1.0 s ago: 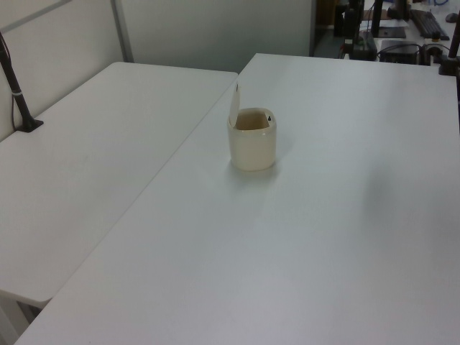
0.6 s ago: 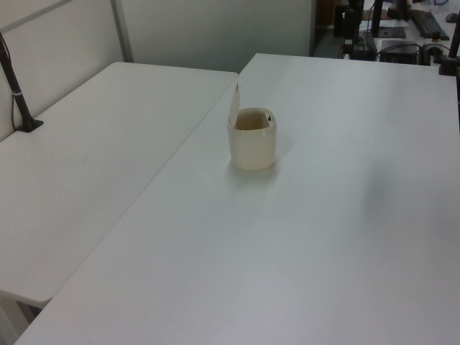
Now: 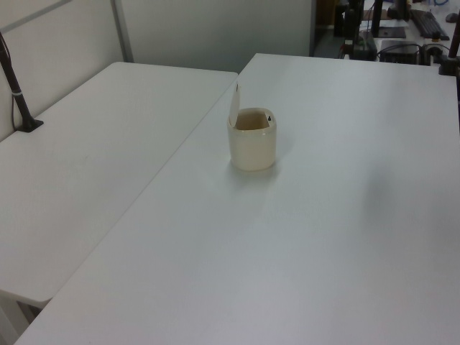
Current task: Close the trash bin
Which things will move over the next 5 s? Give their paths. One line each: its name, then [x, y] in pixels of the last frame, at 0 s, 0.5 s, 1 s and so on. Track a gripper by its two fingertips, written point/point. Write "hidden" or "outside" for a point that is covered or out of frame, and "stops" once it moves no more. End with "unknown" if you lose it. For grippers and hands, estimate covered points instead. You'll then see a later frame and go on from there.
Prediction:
gripper: [353, 41]/[348, 54] [353, 41]/[348, 54] [353, 41]/[348, 54] [353, 41]/[348, 54] [353, 41]/[348, 54] [353, 41]/[348, 54] [351, 38]/[345, 50] [314, 36]/[293, 44] [257, 54]/[253, 54] [227, 53]/[226, 53] [225, 72]/[225, 72]

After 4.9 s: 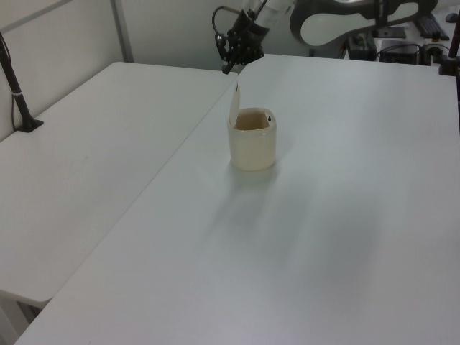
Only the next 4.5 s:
gripper: [225, 71]/[224, 71] [229, 79]/[229, 79] [233, 88]/[233, 88] [240, 90]/[239, 90] [251, 93]/[251, 93] [261, 110]/[261, 110] [265, 115]/[265, 115] [267, 97]/[267, 97] [299, 69]/[297, 69] [344, 51]/[326, 58]

